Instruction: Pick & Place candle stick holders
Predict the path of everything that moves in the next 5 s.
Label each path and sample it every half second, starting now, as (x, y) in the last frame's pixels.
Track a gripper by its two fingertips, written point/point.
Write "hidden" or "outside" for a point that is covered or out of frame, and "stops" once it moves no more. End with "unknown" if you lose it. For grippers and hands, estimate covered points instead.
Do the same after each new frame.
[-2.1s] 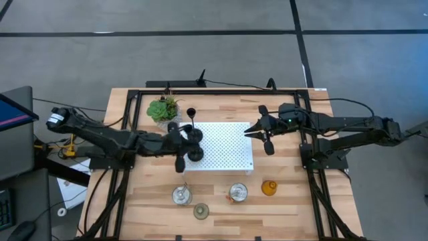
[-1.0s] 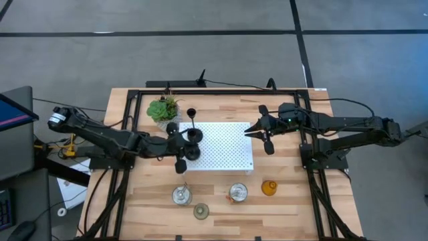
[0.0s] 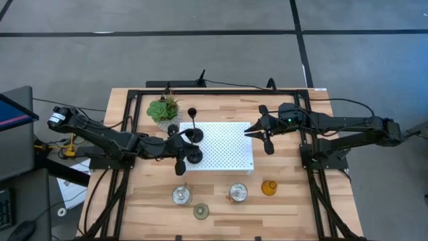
robot's left gripper: (198, 146)/(198, 147) (198, 146)/(198, 148) (198, 144)/(199, 147) (197, 141)/(199, 151) (195, 141)/(197, 151) (184, 150)/(183, 160) (184, 159)/(182, 169) (182, 178)/(179, 184) (171, 197)/(171, 197) (164, 204)/(164, 204) (167, 202)/(166, 202)
robot's right gripper: (244, 134)/(244, 132) (245, 135)/(244, 132) (245, 135)/(244, 132) (245, 135)/(245, 133) (245, 135)/(245, 133) (245, 135)/(244, 133) (245, 135)/(244, 132) (245, 142)/(245, 140) (247, 155)/(246, 152) (247, 162)/(247, 162) (250, 169)/(250, 169)

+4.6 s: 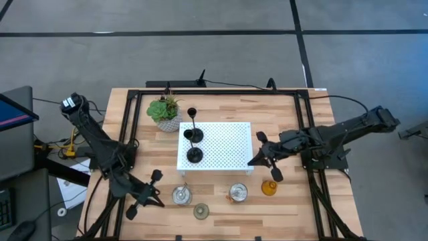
amber glass candle holder: (270, 187) (270, 187) (270, 187) (270, 187) (270, 187) (270, 187) (270, 187) (270, 187) (270, 187) (271, 184) (258, 168)
robot's right gripper: (248, 165)/(248, 165) (252, 169)/(252, 169) (265, 176)/(265, 176) (269, 173)/(269, 173) (275, 176)/(275, 176) (278, 175)/(280, 173) (275, 178)/(278, 175) (273, 184)/(276, 181) (274, 183)/(275, 182) (278, 181)/(279, 181) (267, 165)/(267, 165)

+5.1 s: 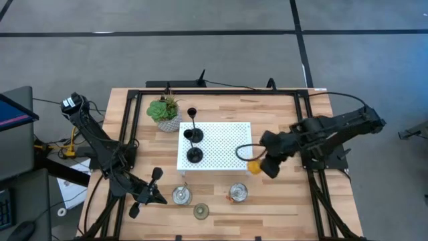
amber glass candle holder: (255, 165) (248, 159) (240, 152) (241, 155) (241, 155) (241, 155) (241, 155) (241, 155) (240, 154) (234, 150) (223, 142)
robot's right gripper: (264, 161)/(264, 161) (246, 149)/(246, 148) (244, 148)/(245, 146) (241, 147)/(242, 141) (246, 140)/(246, 138) (255, 160)/(255, 160) (255, 167)/(255, 167) (248, 158)/(248, 158) (246, 153)/(246, 153) (238, 149)/(238, 149) (228, 147)/(228, 147)

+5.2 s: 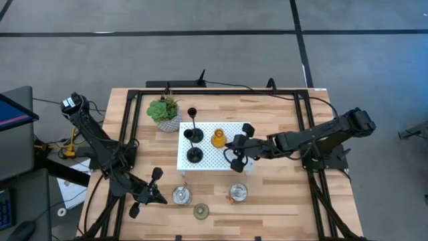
robot's left gripper: (167, 202)/(167, 202) (167, 202)/(167, 202) (167, 202)/(167, 202) (167, 202)/(167, 202) (167, 202)/(167, 202) (167, 202)/(167, 202) (173, 211)/(172, 212) (179, 220)/(179, 221) (182, 223)/(182, 223) (182, 223)/(182, 223) (192, 213)/(192, 213)
robot's right gripper: (225, 145)/(225, 145) (220, 147)/(220, 147) (220, 139)/(220, 139) (219, 135)/(219, 135) (218, 144)/(218, 144) (223, 176)/(223, 176) (224, 188)/(224, 188) (218, 208)/(218, 208) (208, 215)/(208, 215) (204, 215)/(204, 215) (205, 212)/(205, 212)

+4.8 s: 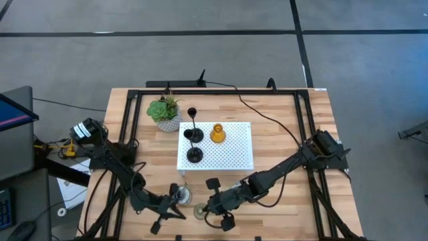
gray-green glass candle holder: (201, 211) (201, 211) (201, 211) (201, 211) (201, 211) (201, 211) (201, 211) (201, 211) (201, 211) (205, 207) (214, 195)
robot's left gripper: (186, 218)/(186, 218) (196, 216)/(196, 217) (196, 217)/(196, 217) (194, 219)/(194, 219) (187, 218)/(187, 218) (187, 212)/(187, 212) (182, 218)/(182, 218) (189, 219)/(189, 219) (193, 220)/(193, 220) (204, 213)/(204, 213) (216, 199)/(216, 199)
robot's right gripper: (203, 211)/(203, 211) (206, 213)/(206, 213) (218, 210)/(218, 210) (230, 198)/(230, 198) (233, 200)/(233, 200) stops

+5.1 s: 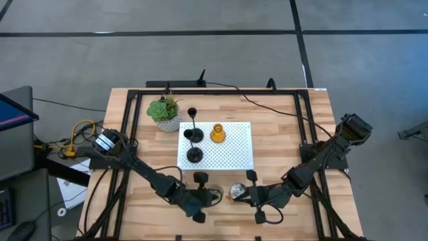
gray-green glass candle holder: (215, 192) (216, 191) (216, 191) (216, 191) (216, 191) (216, 191) (218, 191) (219, 191) (220, 193) (222, 195) (224, 197)
robot's left gripper: (217, 198)/(217, 198) (203, 213)/(203, 214) (191, 215)/(191, 215) (187, 210)/(187, 211) (184, 214)/(184, 214) stops
robot's right gripper: (234, 200)/(234, 200) (230, 195)/(230, 195) (219, 195)/(219, 195) (215, 193)/(215, 190) (216, 194)/(216, 189) (216, 196)/(216, 191) (216, 193)/(216, 189) (218, 195)/(218, 191) (219, 196)/(219, 196) (222, 204)/(222, 204) (225, 205)/(225, 203)

